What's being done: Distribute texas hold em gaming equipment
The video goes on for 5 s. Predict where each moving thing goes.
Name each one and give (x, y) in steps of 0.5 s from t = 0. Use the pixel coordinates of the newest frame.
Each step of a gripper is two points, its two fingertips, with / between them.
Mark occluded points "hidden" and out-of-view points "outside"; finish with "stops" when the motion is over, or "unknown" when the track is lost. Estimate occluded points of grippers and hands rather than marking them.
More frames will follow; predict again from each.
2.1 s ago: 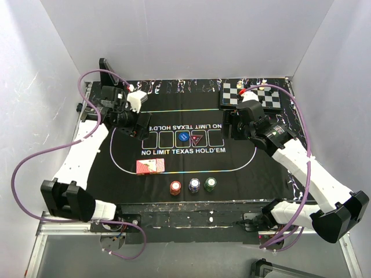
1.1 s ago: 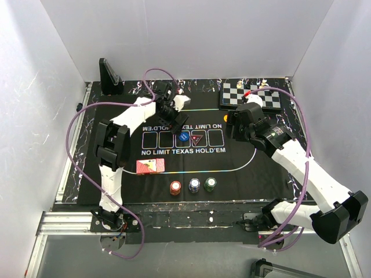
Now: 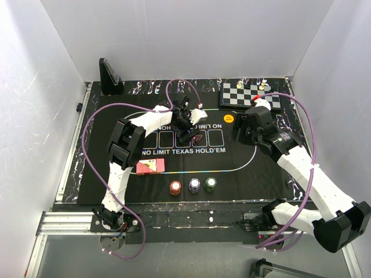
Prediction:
blue small blind button: (184, 137) hidden hidden (129, 146) stops
yellow big blind button: (228, 119) (228, 119) (228, 119) (228, 119) (228, 119) (228, 119) (228, 119) (224, 118) (218, 116) stops
left gripper: (179, 138)/(184, 142) (170, 139)/(176, 143) (161, 140)/(167, 144) (126, 144)/(132, 149) (124, 132)/(134, 137) (125, 137)/(136, 141) stops
right gripper: (232, 140)/(244, 144) (233, 140)/(244, 144) (233, 141)/(245, 145) (231, 138)/(242, 141) (229, 124)/(239, 128) (224, 119)/(235, 122) (223, 118)/(233, 120) (212, 118)/(222, 120) (195, 119)/(205, 121) (204, 114)/(215, 115) (210, 113)/(221, 114)

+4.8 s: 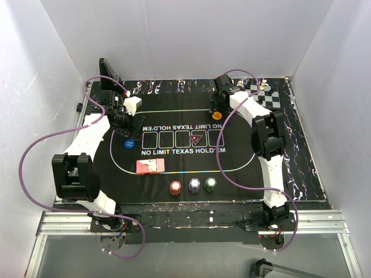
yellow big blind button: (217, 116) (216, 116) (214, 116) (211, 115) (208, 114) (206, 114) hidden hidden hidden hidden (195, 114)
red and black triangular marker: (197, 139) (197, 139) (197, 139) (197, 139) (197, 139) (197, 139) (197, 139) (197, 139) (197, 140) (205, 150) (230, 169)
right gripper: (211, 112)/(221, 113) (209, 114)/(220, 115) (206, 114)/(217, 115) (203, 112)/(215, 112) (200, 109)/(212, 110) (198, 110)/(209, 111) (191, 116)/(203, 116) (184, 121)/(196, 121) (186, 135)/(197, 135) (198, 147)/(208, 145) (222, 163)/(232, 162)

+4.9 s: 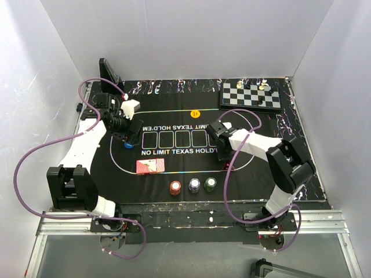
red and black triangular marker: (228, 166) (237, 179) (237, 179) (237, 179) (237, 179) (237, 179) (237, 179) (237, 179) (237, 179) hidden hidden
red poker chips: (175, 186) (175, 186) (175, 186) (175, 186) (175, 186) (175, 186) (175, 186) (174, 185) (167, 180) (157, 158) (149, 147)
red poker chips: (175, 187) (175, 187) (175, 187) (175, 187) (175, 187) (175, 187) (175, 187) (174, 186) (167, 181) (157, 159) (150, 148)
left gripper: (123, 141)/(135, 145) (122, 144)/(133, 149) (120, 145)/(131, 148) (117, 145)/(130, 148) (116, 146)/(128, 148) (115, 146)/(128, 149) (115, 147)/(128, 149) (115, 147)/(127, 150) (114, 147)/(126, 150) (111, 146)/(123, 148) (110, 145)/(121, 146)
right gripper: (220, 160)/(230, 160) (218, 174)/(228, 172) (191, 181)/(202, 177) (170, 187)/(180, 181) (171, 189)/(180, 184) (172, 190)/(181, 186) (172, 190)/(180, 186) (171, 190)/(179, 185) (163, 184)/(171, 180) (153, 161)/(162, 158) (145, 148)/(154, 146)

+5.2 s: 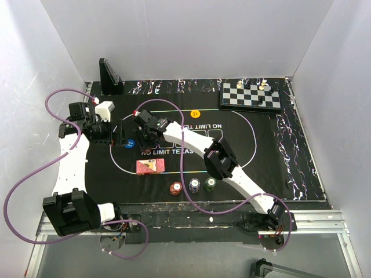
red poker chips: (176, 188) (176, 188) (176, 188) (176, 188) (176, 188) (176, 188) (176, 188) (176, 188) (176, 188) (176, 188) (182, 170)
right gripper: (143, 151)/(151, 148) (139, 149)/(150, 146) (148, 144)/(159, 141) (158, 155)/(170, 151) (164, 180)/(176, 174) (169, 196)/(180, 189) (171, 195)/(180, 189) (171, 195)/(180, 189) (171, 195)/(180, 189) (170, 194)/(180, 188) (177, 175)/(186, 170)

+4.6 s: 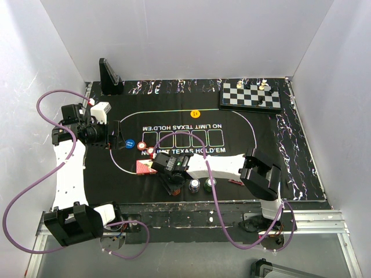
red poker chips: (176, 188) (184, 164) (193, 140) (201, 120) (204, 120) stops
right gripper: (170, 194)/(180, 188) (179, 168)/(189, 164) (189, 141)/(198, 139) (196, 120)/(206, 119) (197, 118)/(208, 118) (197, 116)/(208, 116) (186, 143)/(198, 141) (173, 180)/(185, 173) (168, 196)/(180, 188) stops

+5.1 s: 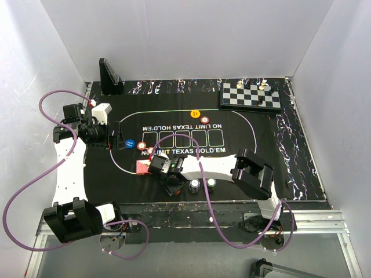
red poker chips: (175, 189) hidden (223, 159) (226, 164) (228, 167) (230, 170) stops
right gripper: (170, 195)/(180, 189) (173, 185)/(181, 180) (209, 165)/(220, 162) (220, 165)/(231, 163) (221, 168)/(233, 166) (223, 170)/(235, 169) (219, 172)/(231, 170) (207, 172)/(219, 169) (196, 172)/(208, 168) (191, 178)/(203, 172) (188, 184)/(200, 179)

